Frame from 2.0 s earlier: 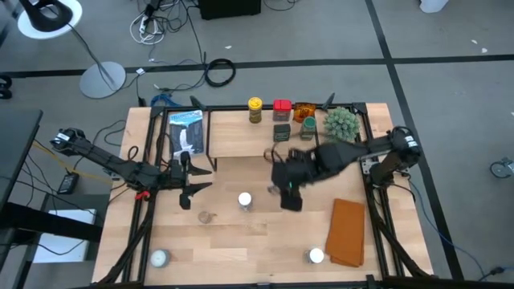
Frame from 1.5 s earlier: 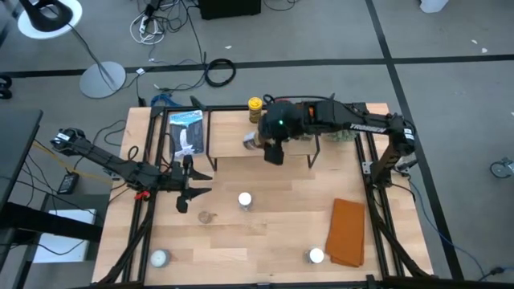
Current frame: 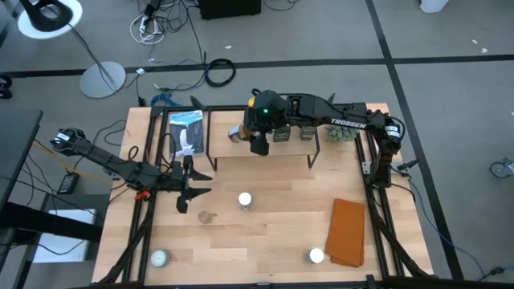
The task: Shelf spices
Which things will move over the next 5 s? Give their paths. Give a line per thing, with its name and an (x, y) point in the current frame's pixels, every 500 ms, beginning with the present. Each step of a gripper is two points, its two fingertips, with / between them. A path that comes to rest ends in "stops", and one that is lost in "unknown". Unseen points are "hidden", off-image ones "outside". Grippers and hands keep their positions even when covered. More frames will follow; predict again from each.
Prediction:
tan-lidded spice jar: (239, 133) (245, 135) (252, 136) (254, 136) (255, 135) (255, 135) (255, 135) (253, 133) (248, 128) (244, 124) (243, 124)
robot's right gripper: (243, 138)/(245, 123) (246, 139)/(248, 124) (249, 139)/(251, 123) (247, 136)/(250, 119) (258, 132)/(261, 120) (286, 164)/(286, 164) (279, 180)/(279, 180) (263, 145)/(263, 145) (258, 133)/(258, 133) (249, 126)/(249, 126) (258, 148)/(258, 148)

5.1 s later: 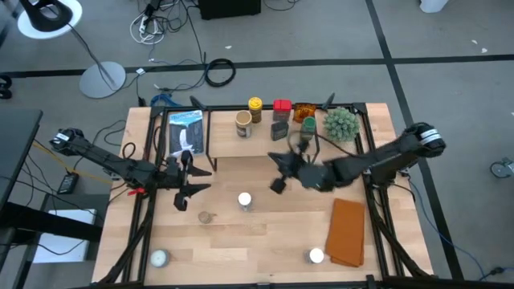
tan-lidded spice jar: (243, 124) (243, 124) (243, 124) (243, 124) (241, 123) hidden hidden hidden (222, 116) stops
robot's left gripper: (212, 174)/(211, 184) (229, 143)/(230, 152) (255, 128)/(255, 135) (255, 118)/(255, 125) (250, 114)/(251, 121) (243, 111)/(244, 118) (237, 107)/(239, 114) (232, 104)/(235, 110) (226, 99)/(229, 105) (207, 117)/(209, 124) (203, 154)/(204, 161)
robot's right gripper: (268, 154)/(268, 154) (292, 186)/(292, 186) (286, 196)/(286, 196) (286, 196)/(286, 196) (286, 196)/(286, 195) (286, 196)/(286, 196) (286, 196)/(286, 196) (286, 197)/(286, 197) (286, 197)/(286, 197) (283, 202)/(283, 202) (270, 197)/(270, 197)

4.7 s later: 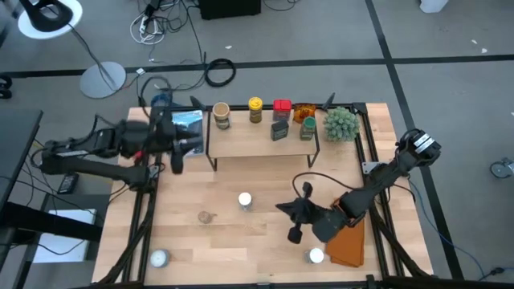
robot's left gripper: (201, 134)/(203, 141) (201, 158)/(203, 165) (207, 168)/(208, 175) (206, 171)/(208, 178) stops
robot's right gripper: (276, 206)/(276, 206) (266, 189)/(266, 189) (250, 189)/(250, 189) (236, 196)/(235, 193) (241, 201)/(235, 191) (249, 205)/(240, 190) (248, 206)/(239, 191) (245, 203)/(241, 197) (244, 202)/(242, 199) (246, 210)/(244, 205) (248, 209)/(242, 200)

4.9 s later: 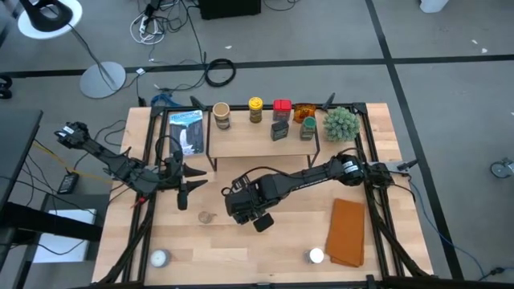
white-lidded spice jar: hidden hidden hidden hidden hidden hidden (242, 177) (243, 151) (244, 135) stops
robot's right gripper: (248, 209)/(243, 200) (248, 202)/(240, 190) (246, 203)/(239, 191) (247, 204)/(241, 191) (250, 204)/(245, 193) (247, 202)/(244, 191) (242, 178)/(244, 167) (237, 157)/(241, 146) (239, 133)/(247, 125) (239, 130)/(247, 120) (238, 127)/(246, 118)

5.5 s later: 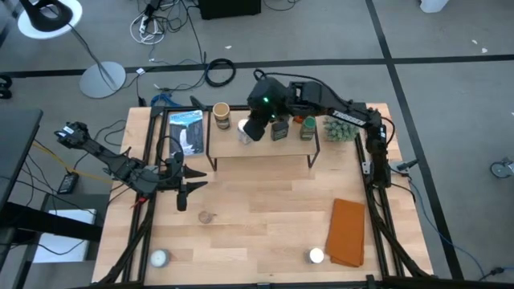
robot's right gripper: (249, 118)/(252, 114) (262, 155)/(262, 155) (259, 175)/(259, 175) (248, 152)/(248, 152) (248, 139)/(248, 139) (241, 136)/(241, 136) (249, 132)/(249, 132) (251, 124)/(251, 124) (246, 131)/(246, 131) (245, 129)/(245, 129) (251, 131)/(251, 131)

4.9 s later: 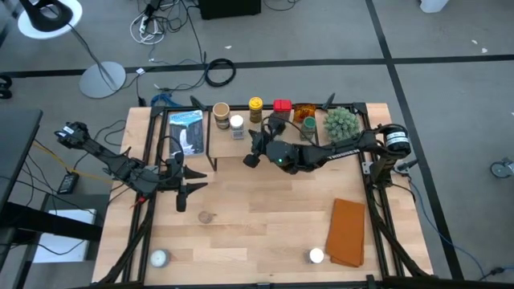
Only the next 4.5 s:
dark spice tin: (276, 126) (276, 126) (276, 126) (276, 126) (276, 126) (278, 127) (281, 135) stops
robot's right gripper: (249, 131)/(249, 131) (264, 120)/(264, 120) (278, 138)/(278, 138) (267, 121)/(267, 121) (270, 113)/(270, 113) (272, 116)/(272, 116) (273, 125)/(273, 125) (276, 127)/(276, 127) (288, 141)/(288, 141) (301, 177)/(301, 177)

